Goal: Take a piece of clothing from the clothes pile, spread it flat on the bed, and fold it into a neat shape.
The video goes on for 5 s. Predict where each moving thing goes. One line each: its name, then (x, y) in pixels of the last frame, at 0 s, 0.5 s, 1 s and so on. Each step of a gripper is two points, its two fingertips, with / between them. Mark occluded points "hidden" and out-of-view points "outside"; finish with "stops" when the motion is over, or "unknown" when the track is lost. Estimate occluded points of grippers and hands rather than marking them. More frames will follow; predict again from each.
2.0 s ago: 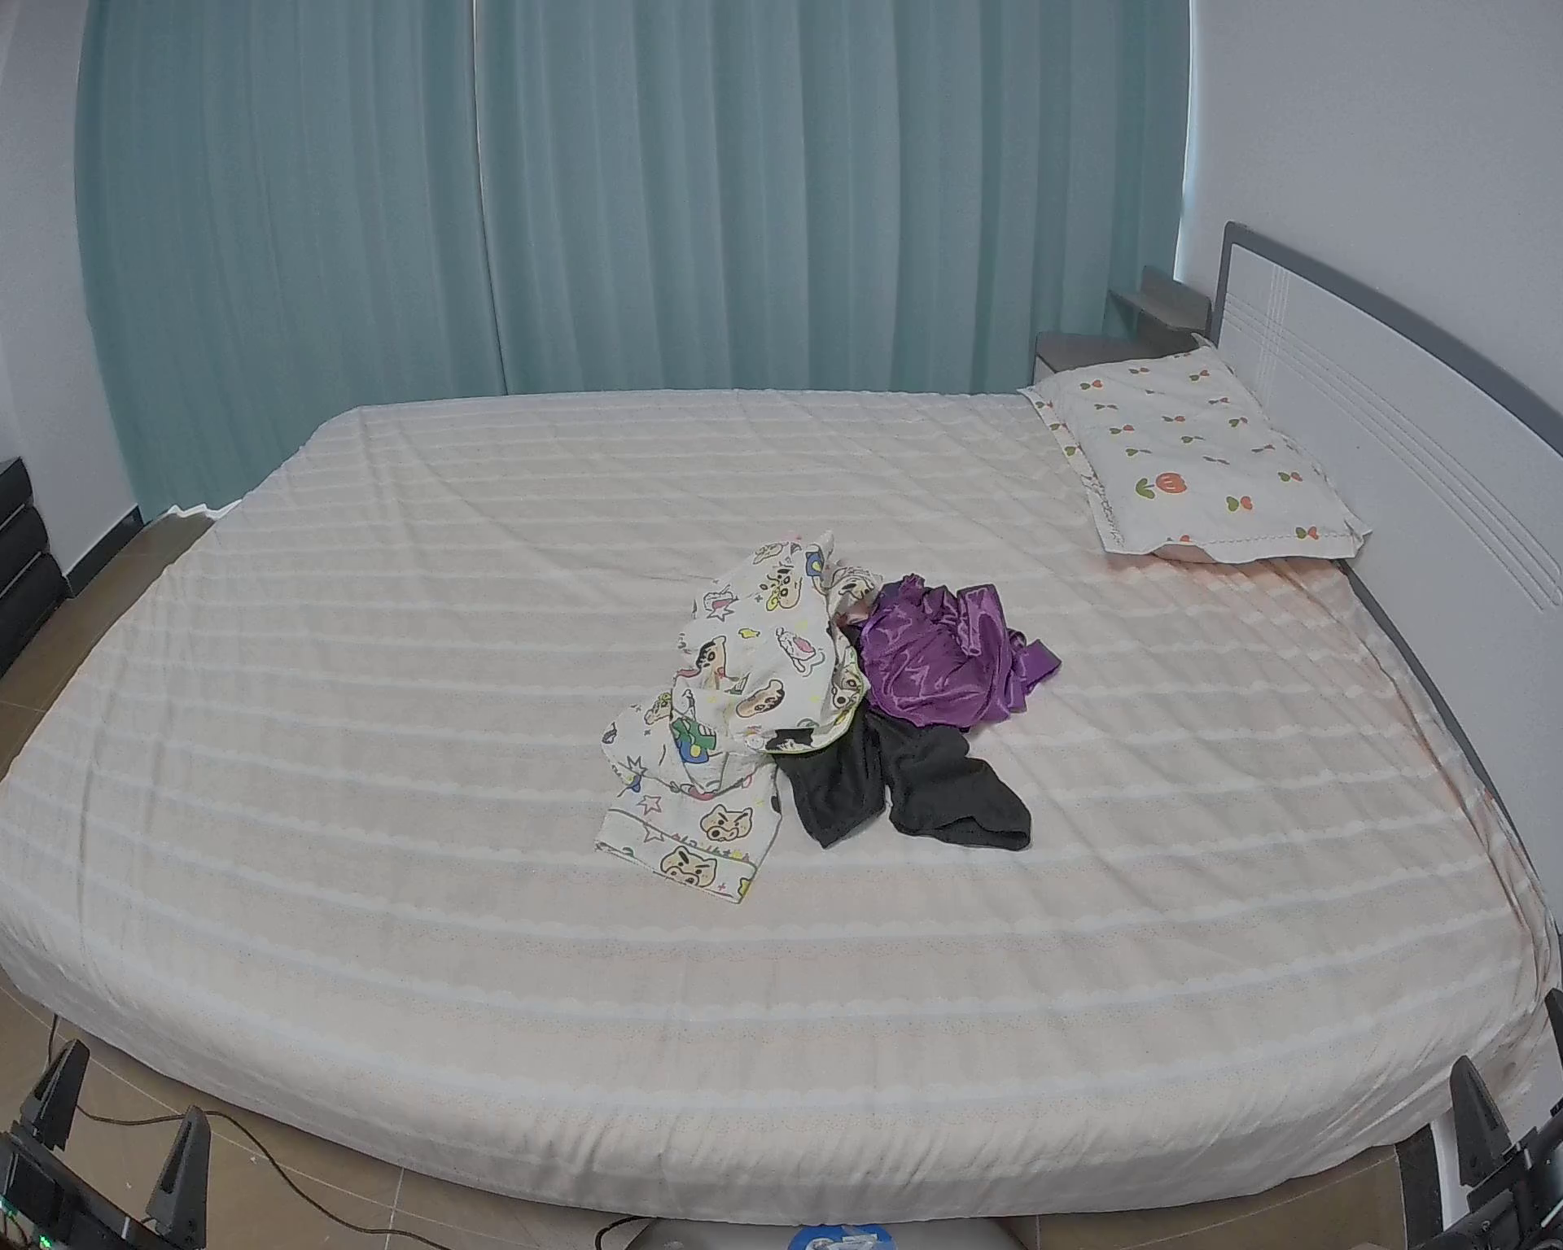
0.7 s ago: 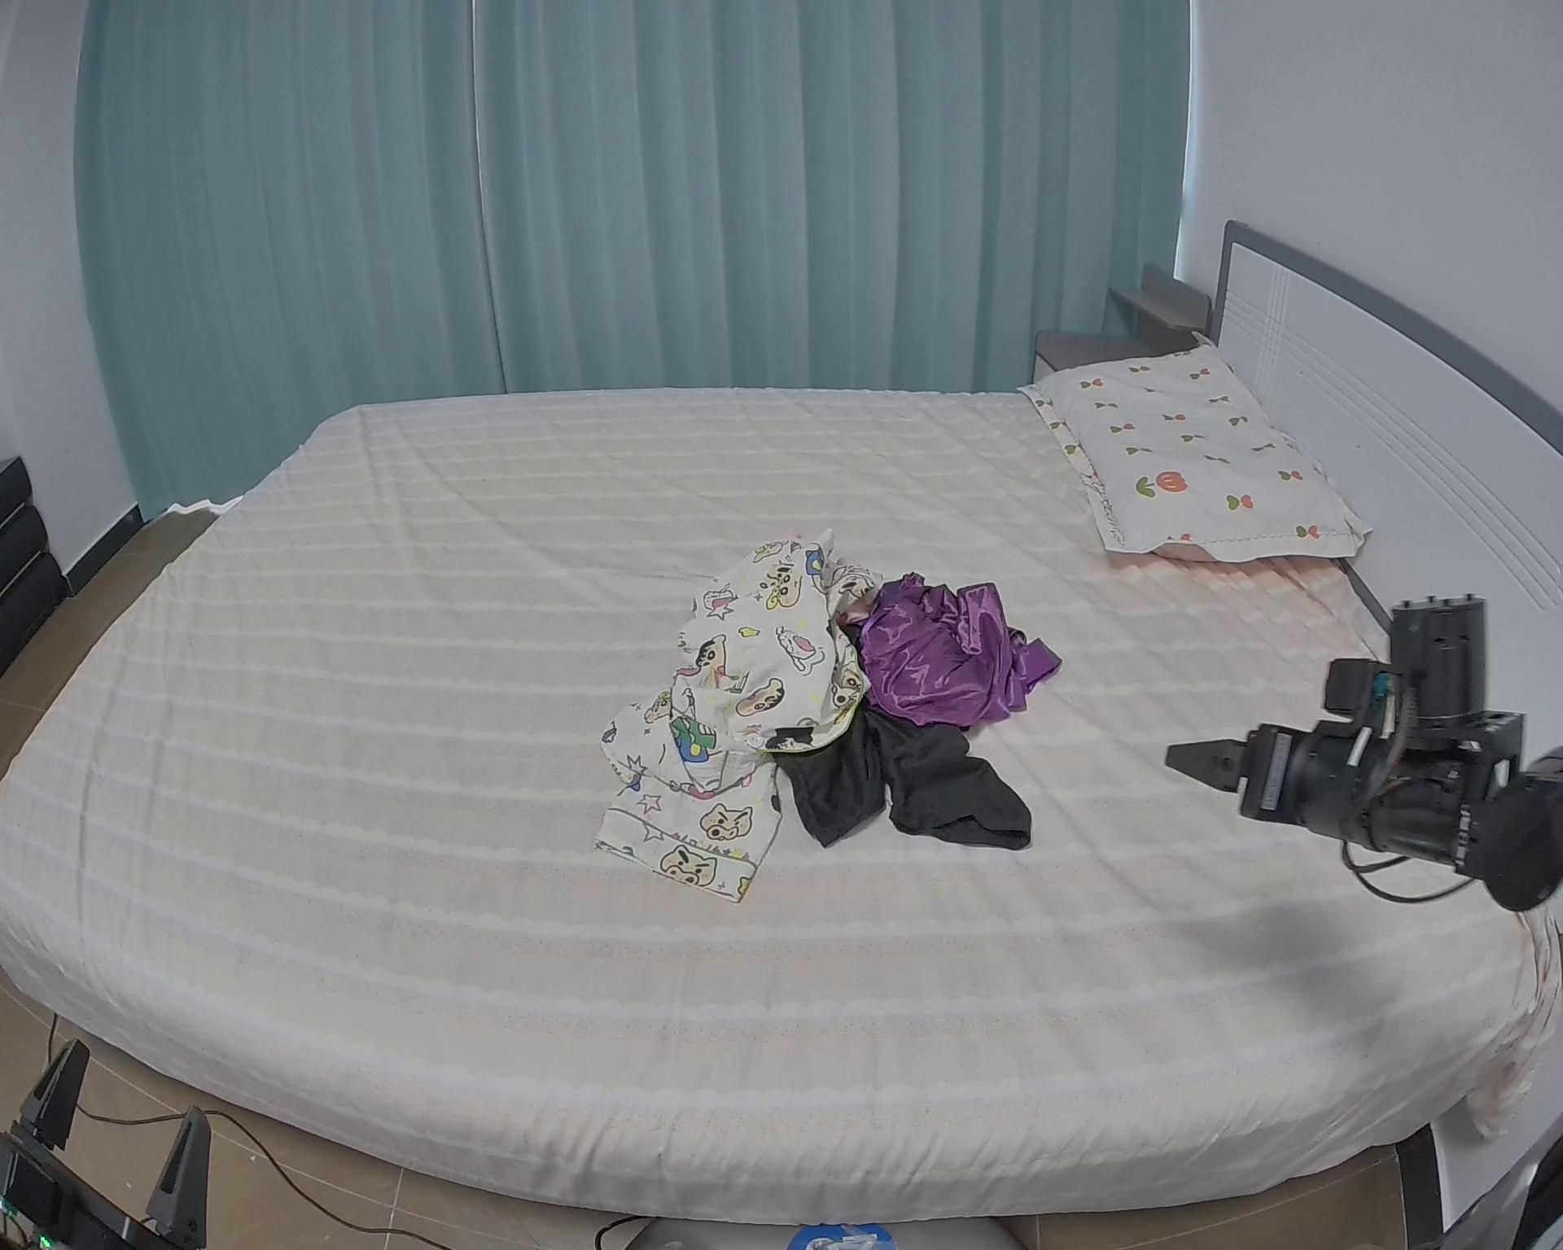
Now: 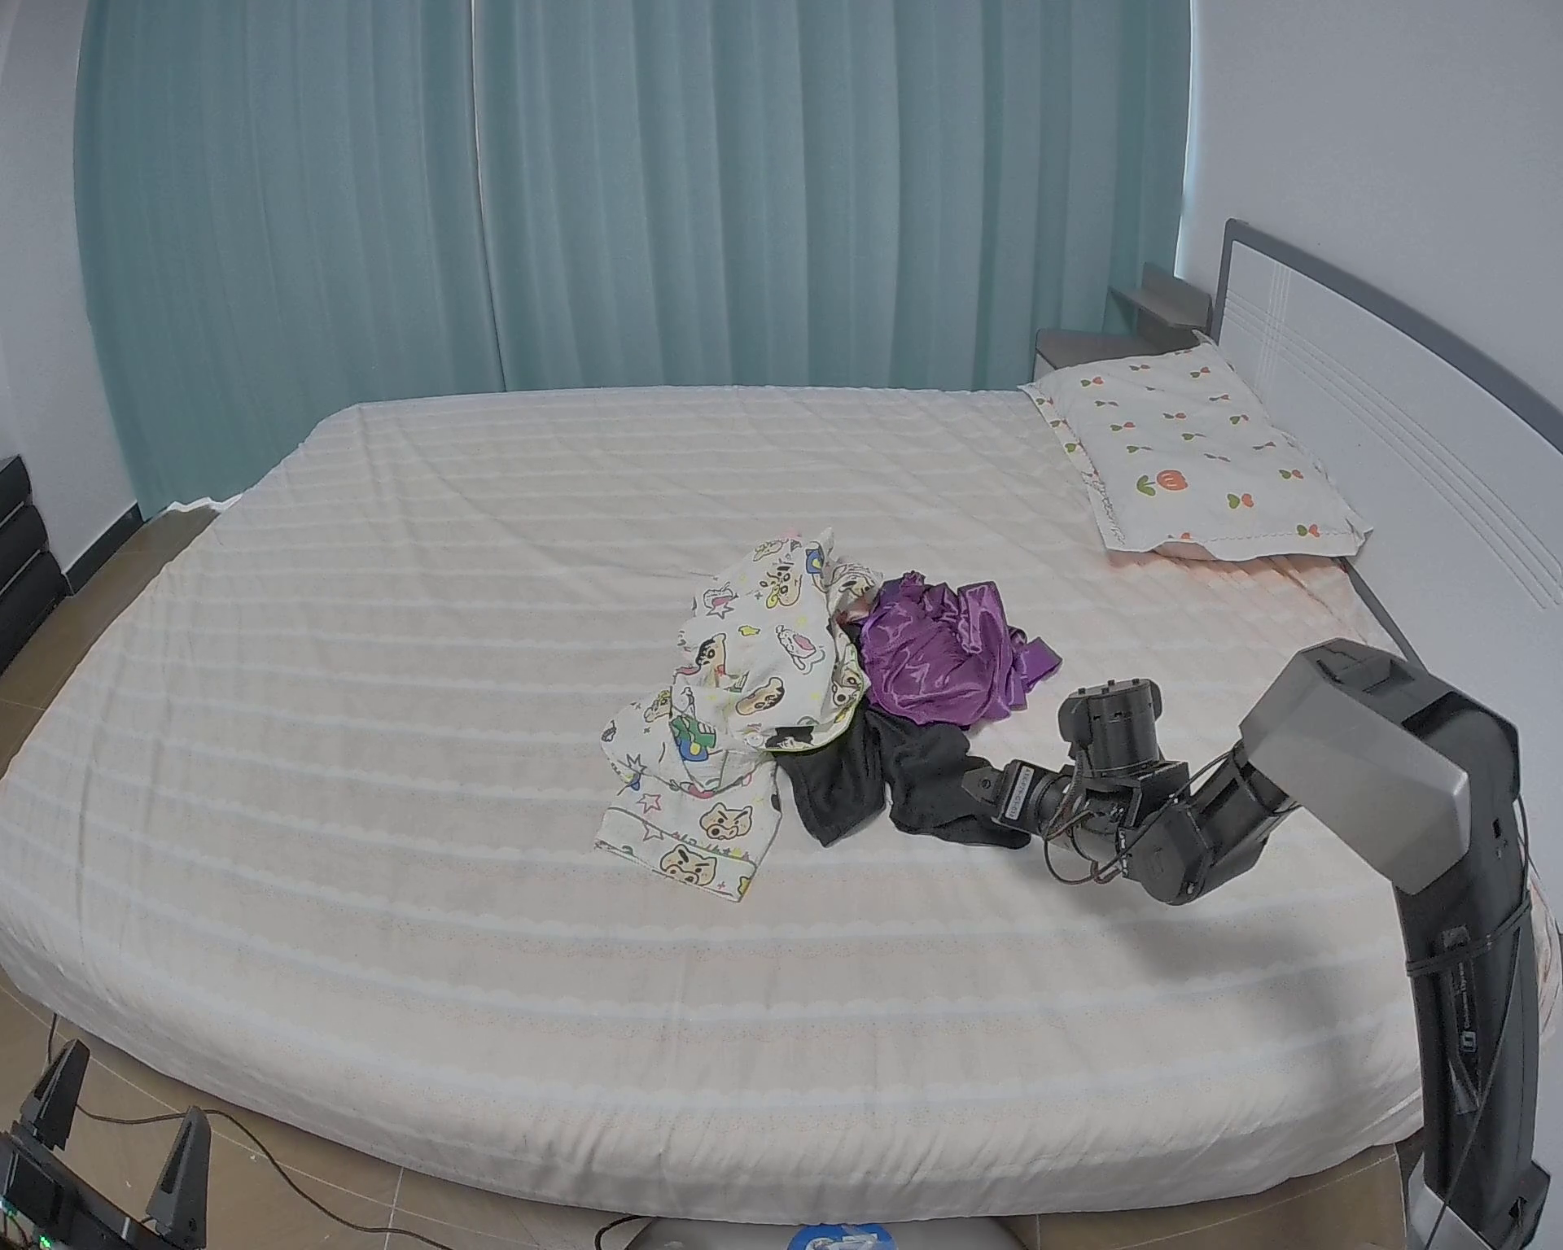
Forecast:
black T-shirt: (896, 771) (896, 771) (903, 769) (912, 770) (929, 798) (932, 869) (941, 879) (945, 893) (957, 887) (964, 859) (923, 839)
robot's left gripper: (82, 1045)/(196, 1110) (83, 1045)/(197, 1111) (22, 985)/(119, 1052) (115, 871)/(216, 941) (444, 873)/(582, 913) (768, 911)/(923, 934) (746, 858)/(887, 863) (754, 850)/(883, 853) (766, 820)/(870, 817) (772, 817)/(779, 815) (736, 680)/(744, 676)
robot's right gripper: (970, 773)/(1057, 803) (967, 793)/(1016, 810) (1013, 816)/(1018, 819) (1046, 851)/(1051, 853) (1068, 793)/(1071, 796) (1016, 791)/(1017, 791) (1048, 784)/(1047, 784) (1057, 805)/(1055, 804) (1080, 742)/(1077, 743) (1093, 676)/(1092, 678) (1058, 506)/(1061, 511)

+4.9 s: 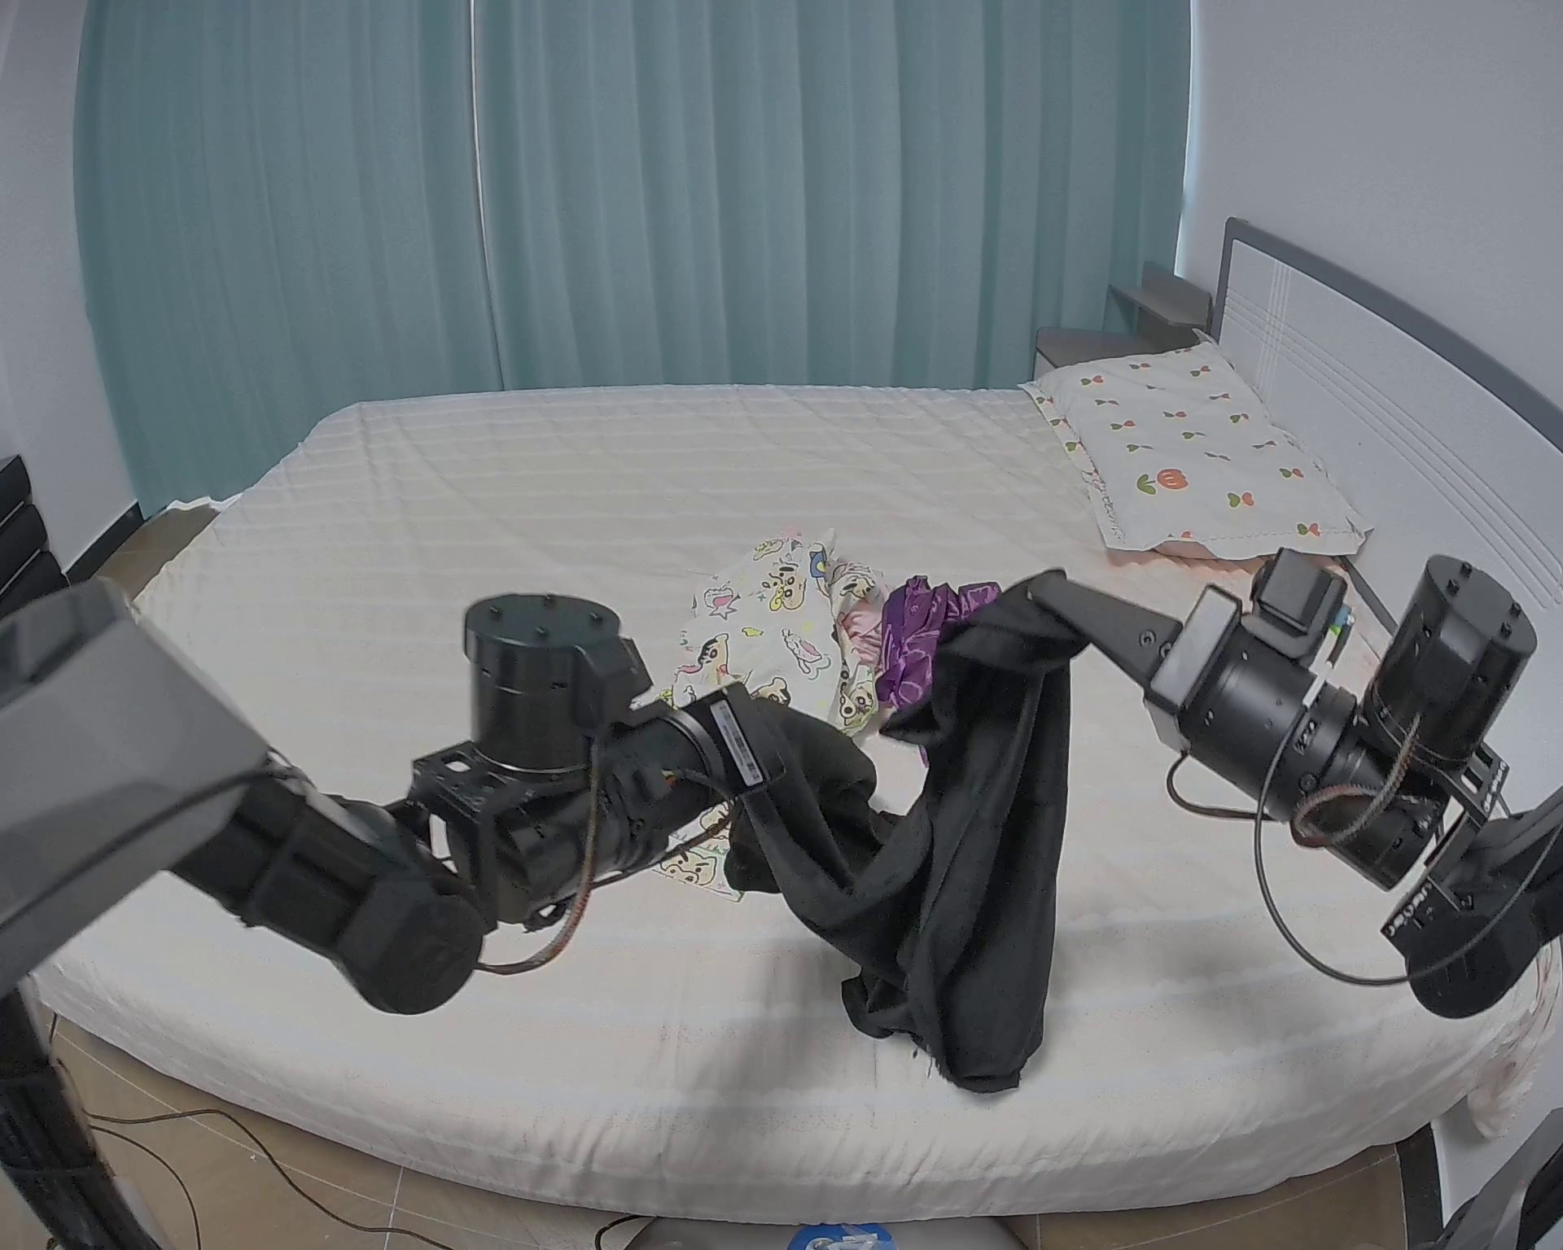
black T-shirt: (933, 837) (884, 847) (863, 858) (852, 856) (860, 838) (872, 821) (869, 804) (843, 786) (816, 769) (821, 779) (843, 754)
robot's left gripper: (759, 700)/(767, 696) (688, 741)/(695, 735) (676, 792)/(683, 787) (664, 763)/(670, 757) (636, 736)/(641, 730) (594, 695)/(599, 687) (548, 682)/(553, 675) (514, 650)/(518, 642) (481, 621)/(486, 612) (507, 662)/(511, 655) (502, 649)/(507, 641)
robot's right gripper: (1049, 549)/(1052, 553) (1051, 623)/(1054, 627) (1024, 676)/(1028, 680) (1023, 665)/(1026, 669) (1023, 630)/(1027, 634) (1018, 603)/(1021, 606) (985, 549)/(989, 552) (1016, 485)/(1019, 489) (1050, 457)/(1052, 461) (1079, 526)/(1082, 530) (1167, 494)/(1167, 498)

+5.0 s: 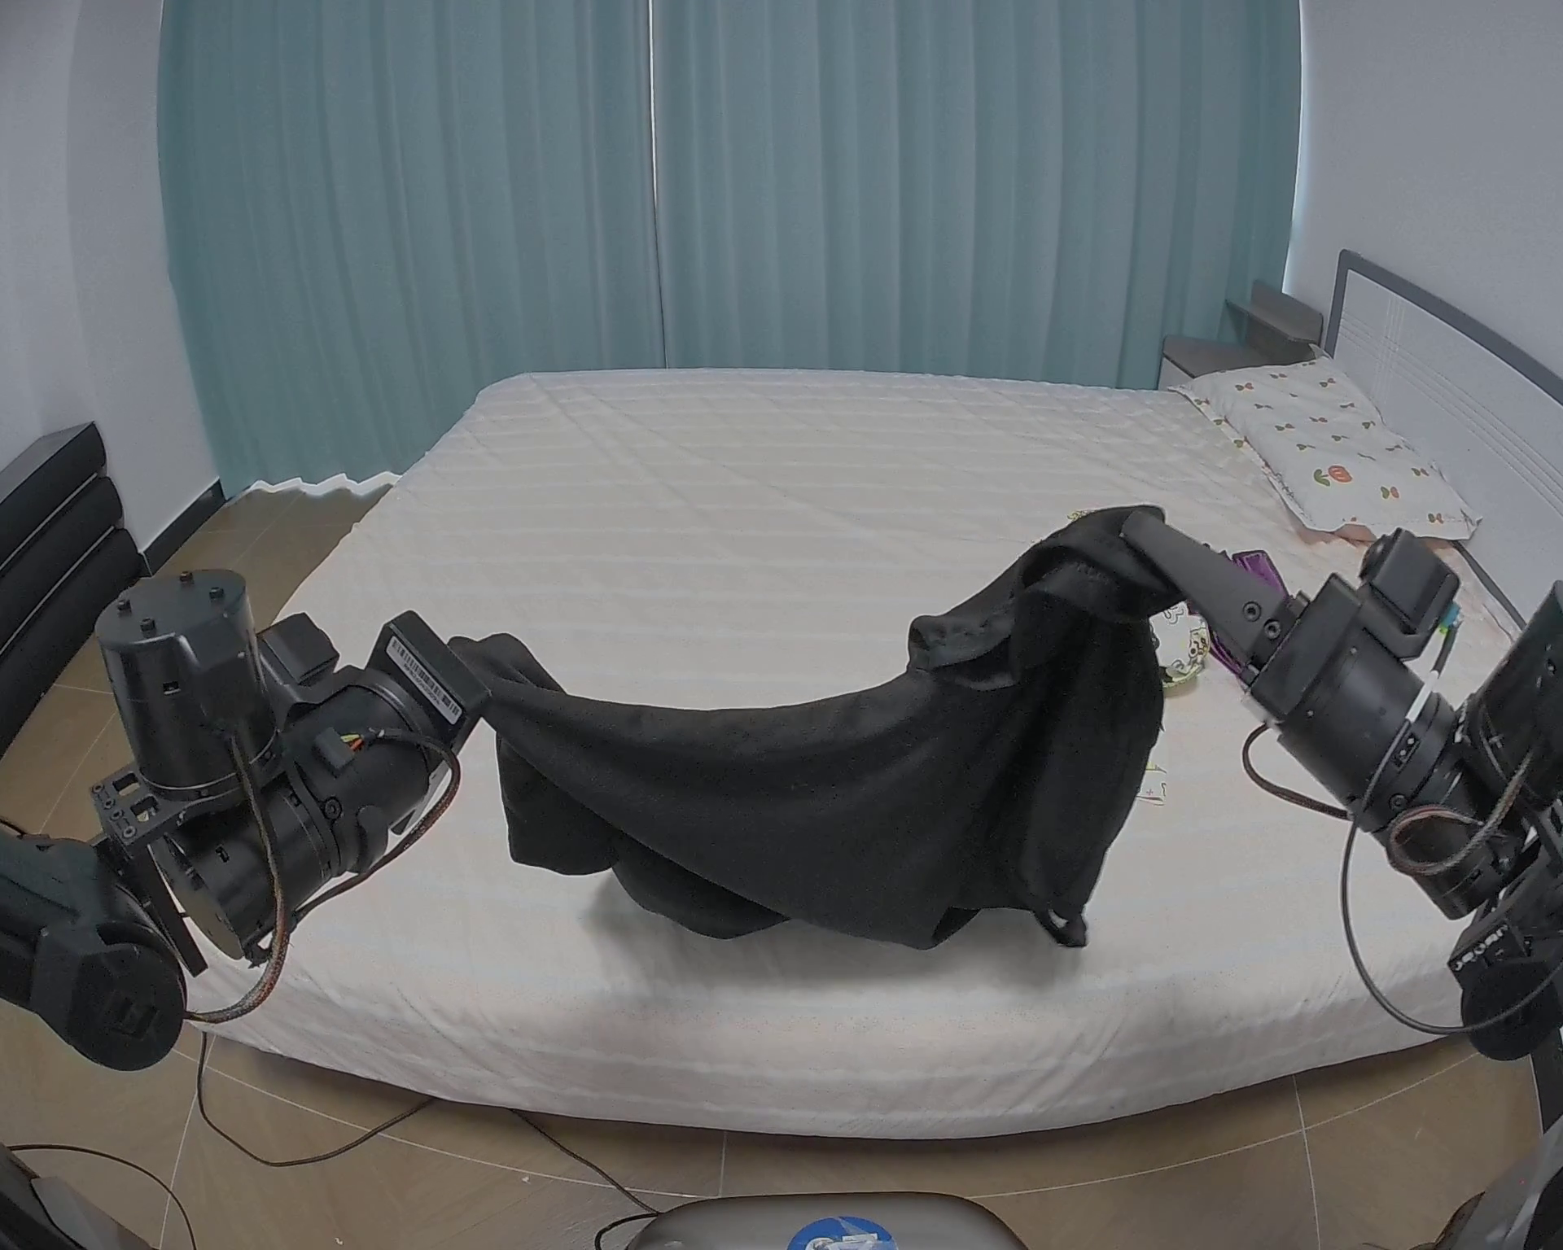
black T-shirt: (843, 754) (840, 642) (819, 689) (809, 774) (790, 865) (772, 917) (773, 925) (775, 931) stops
robot's left gripper: (502, 649)/(507, 641) (433, 519)/(438, 509) (473, 460)/(478, 451) (543, 568)/(549, 561) (568, 649)/(590, 624) (527, 699)/(601, 631) (509, 724)/(596, 672) (499, 744)/(575, 675) (480, 730)/(548, 651) (469, 825)/(541, 749) (468, 943)/(547, 881)
robot's right gripper: (1167, 494)/(1167, 498) (1267, 217)/(1267, 224) (1132, 293)/(1134, 299) (1042, 429)/(1045, 433) (986, 516)/(1019, 545) (977, 619)/(1047, 668) (996, 695)/(1068, 742) (1016, 780)/(1090, 819) (1020, 862)/(1097, 889) (1021, 926)/(1102, 945) (1031, 978)/(1113, 992)

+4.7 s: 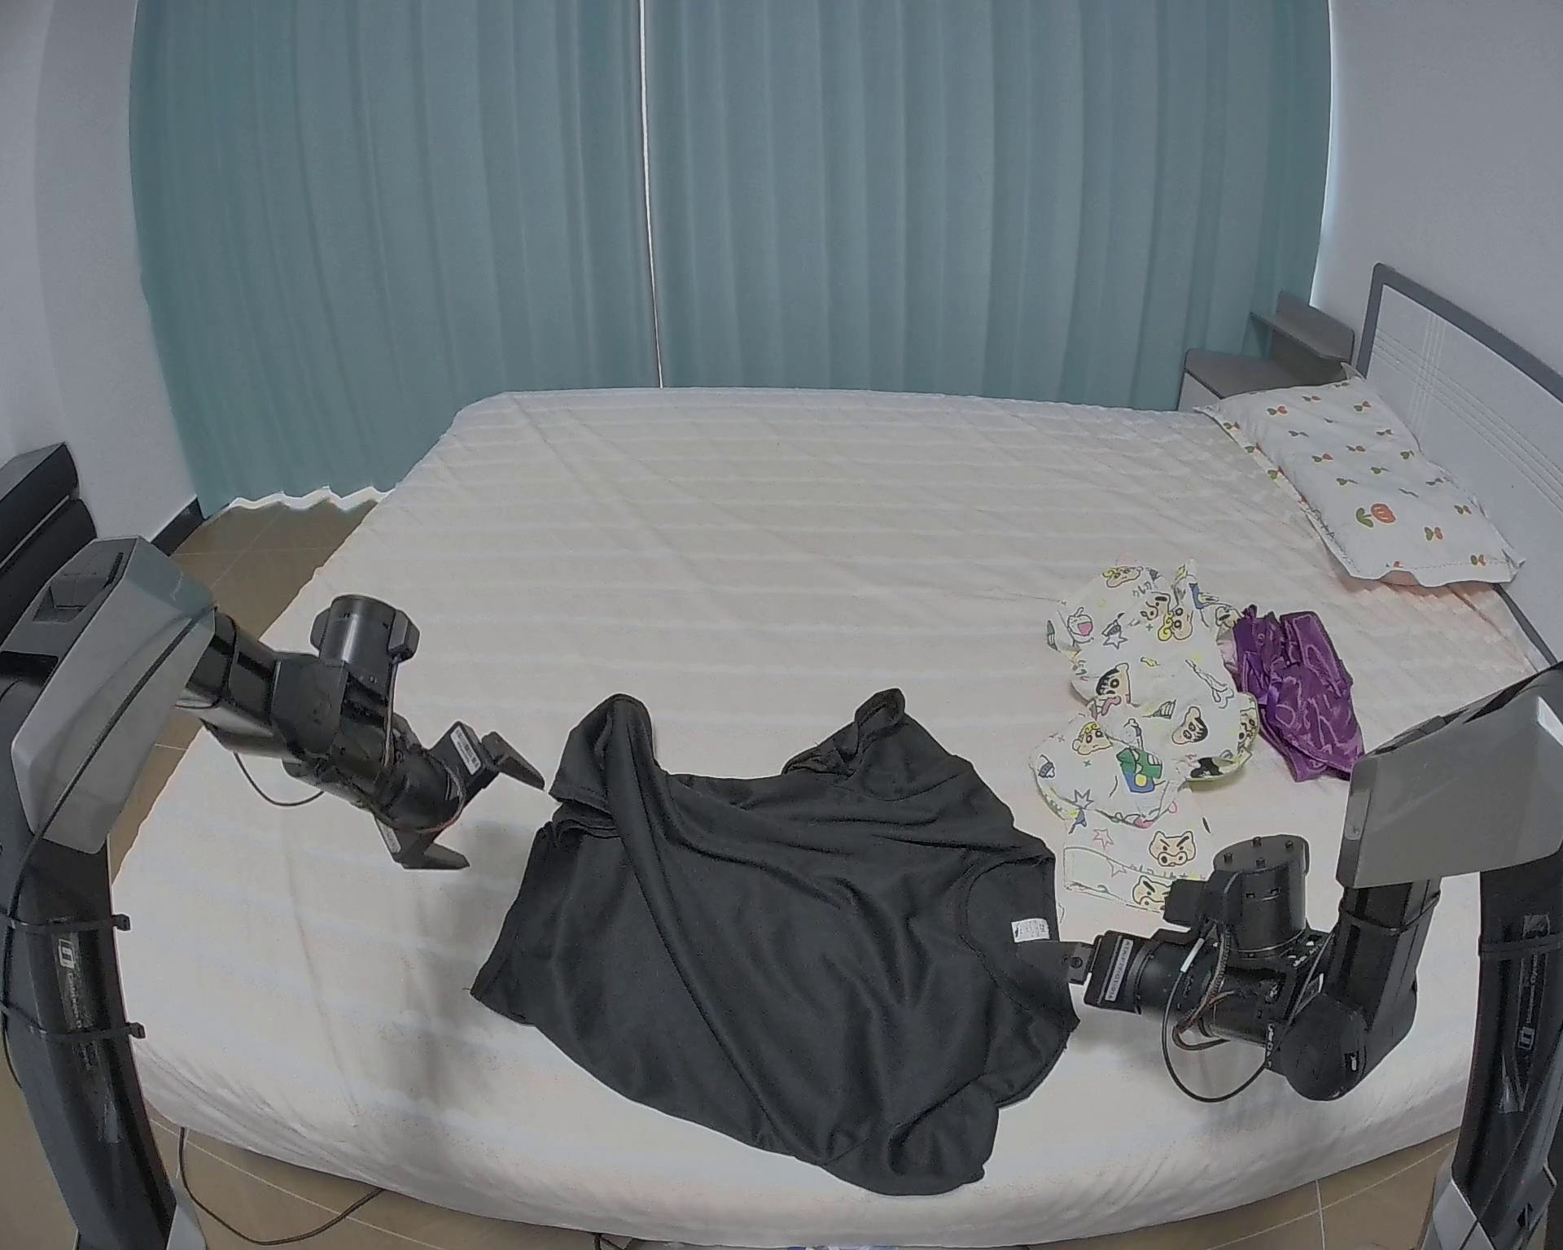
black T-shirt: (777, 937) (777, 937) (777, 937) (776, 937) (774, 937) (768, 928) (764, 916) stops
robot's left gripper: (470, 867)/(543, 795) (457, 992)/(543, 939) (472, 986)/(553, 945) (500, 990)/(505, 988) (465, 1012)/(471, 1010) (448, 1057)/(454, 1055) (440, 1056)/(446, 1053) (438, 1039)/(443, 1037) (425, 1030)/(430, 1027) (412, 1014)/(417, 1010) (406, 1015)/(410, 1011)
robot's right gripper: (1027, 945)/(1107, 962) (1033, 995)/(1115, 1009) (1021, 1021)/(1105, 1034) (1001, 1027)/(1088, 1039) (1000, 1010)/(1079, 1024) (1047, 930)/(1052, 932) (1025, 752)/(1062, 768) (1044, 789)/(1122, 819) (1009, 876)/(1089, 903) (970, 910)/(1055, 935) (1045, 922)/(1049, 923)

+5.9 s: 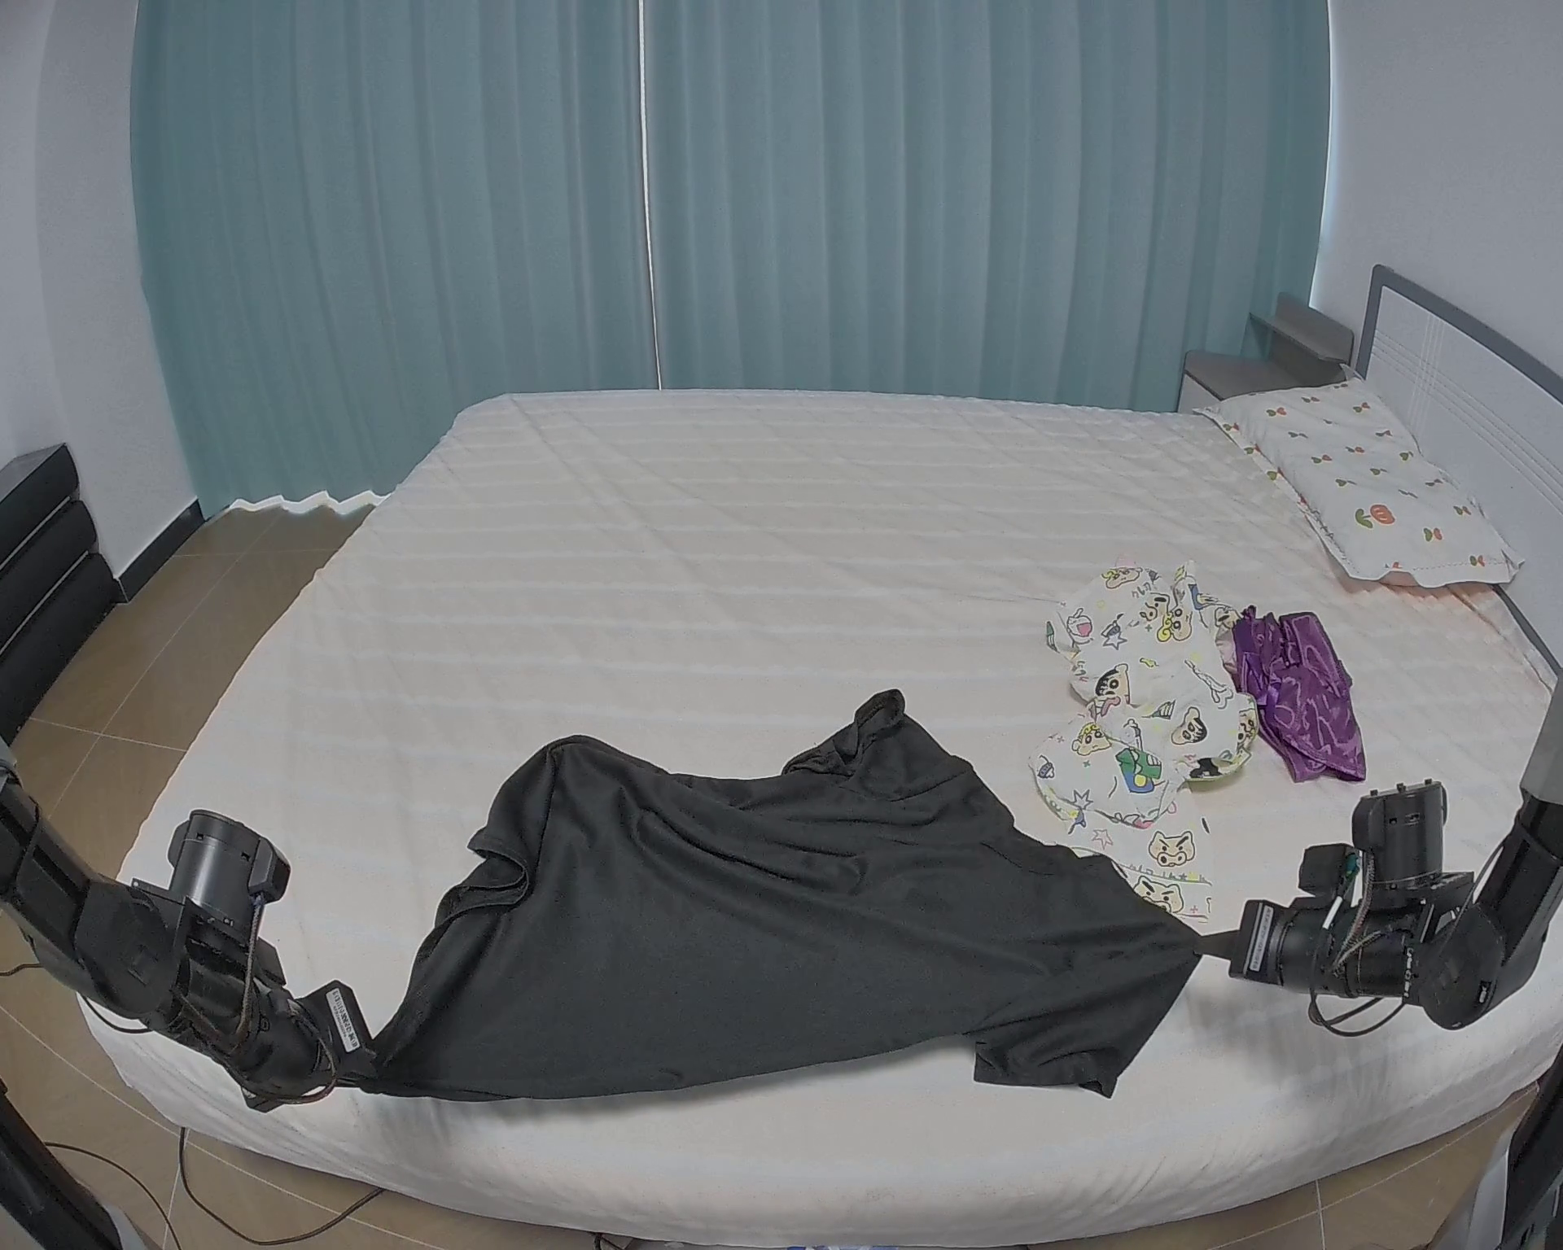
black T-shirt: (781, 925) (778, 947) (775, 969) (772, 989) (772, 1001) (778, 1001) (803, 993) (801, 955) (801, 937) (852, 933) (890, 940)
robot's left gripper: (367, 1079)/(372, 1077) (347, 1118)/(353, 1116) (318, 1135)/(324, 1134) (324, 1163)/(339, 1160) (299, 1138)/(400, 1109) (317, 1131)/(406, 1081) (311, 1149)/(399, 1100) (311, 1157)/(399, 1108) (313, 1134)/(397, 1078) (300, 1100)/(376, 1035) (331, 1024)/(395, 937)
robot's right gripper: (1205, 945)/(1209, 946) (1220, 971)/(1224, 972) (1241, 1012)/(1244, 1013) (1222, 1073)/(1232, 1070) (1167, 1038)/(1241, 1030) (1135, 1004)/(1215, 1012) (1135, 1011)/(1216, 1019) (1136, 1011)/(1216, 1018) (1135, 1008)/(1215, 1016) (1134, 974)/(1215, 993) (1120, 878)/(1196, 923)

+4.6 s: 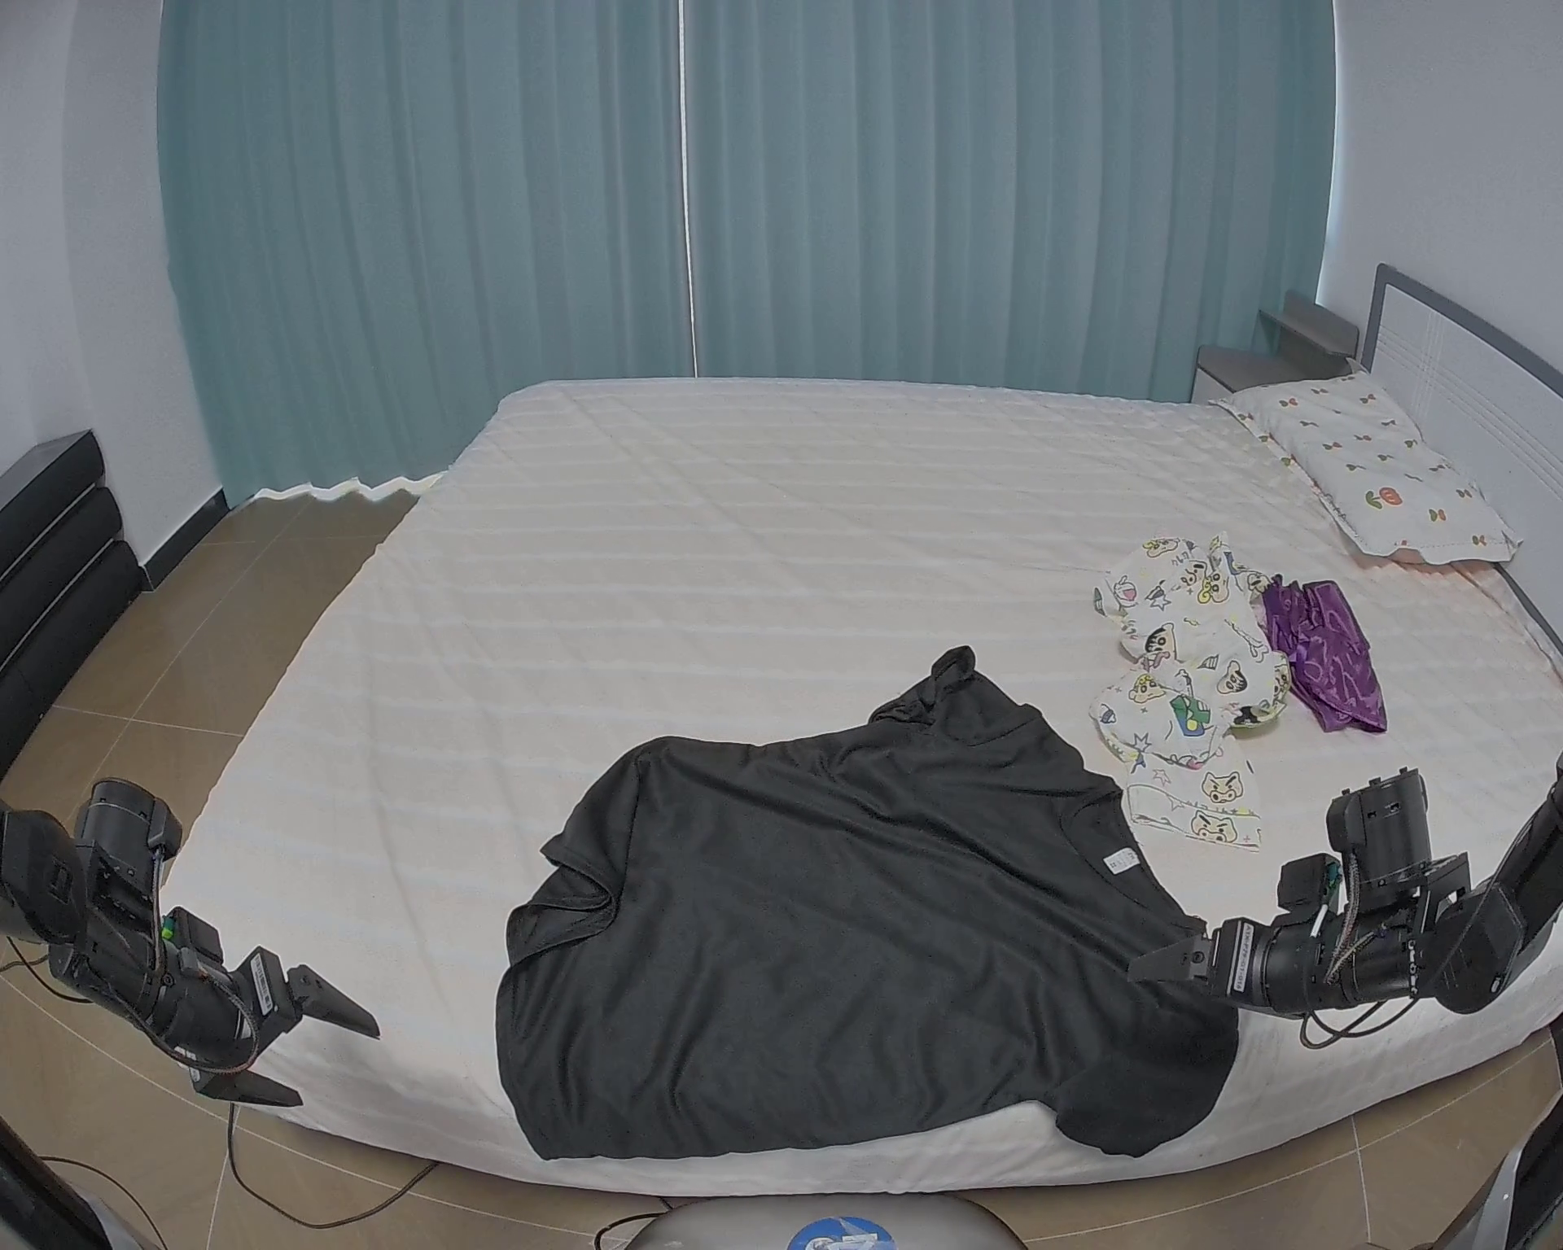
black T-shirt: (864, 933) (896, 942) (896, 972) (896, 972) (896, 972) (896, 972) (892, 966) (885, 956) stops
robot's left gripper: (301, 1091)/(376, 1022) (351, 1018)/(414, 925) (461, 921)/(529, 829) (530, 876)/(607, 804) (556, 901)/(638, 839) (593, 878)/(598, 874) (537, 757)/(541, 753) (514, 717)/(518, 714) (487, 759)/(553, 697) (483, 858)/(547, 781) (499, 927)/(554, 836)
robot's right gripper: (1133, 958)/(1214, 983) (1116, 878)/(1192, 925) (1111, 864)/(1181, 921) (1115, 859)/(1181, 916) (1108, 883)/(1176, 937) (1105, 886)/(1173, 940) (1106, 890)/(1174, 944) (1101, 895)/(1169, 948) (1104, 857)/(1166, 919) (1074, 719)/(1141, 786) (1043, 680)/(1123, 714)

